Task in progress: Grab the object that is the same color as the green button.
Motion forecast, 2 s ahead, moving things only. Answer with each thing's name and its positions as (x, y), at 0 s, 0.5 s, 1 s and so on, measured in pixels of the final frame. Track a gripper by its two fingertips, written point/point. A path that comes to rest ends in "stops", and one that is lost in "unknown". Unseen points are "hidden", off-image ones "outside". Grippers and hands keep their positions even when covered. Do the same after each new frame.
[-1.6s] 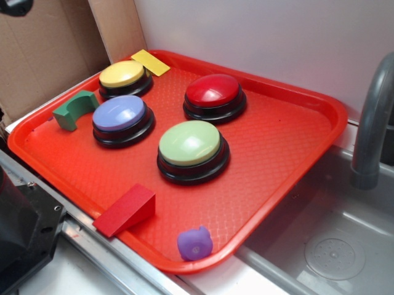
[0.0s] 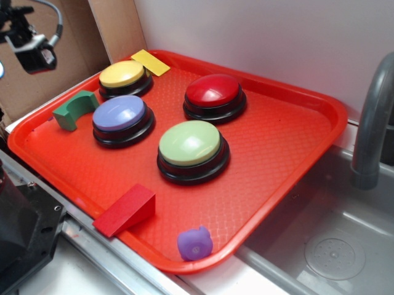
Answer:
robot's right gripper: (5, 79)/(46, 72) (22, 91)/(63, 78) (43, 112)/(80, 97) (54, 123)/(90, 110) (63, 124)/(87, 115)

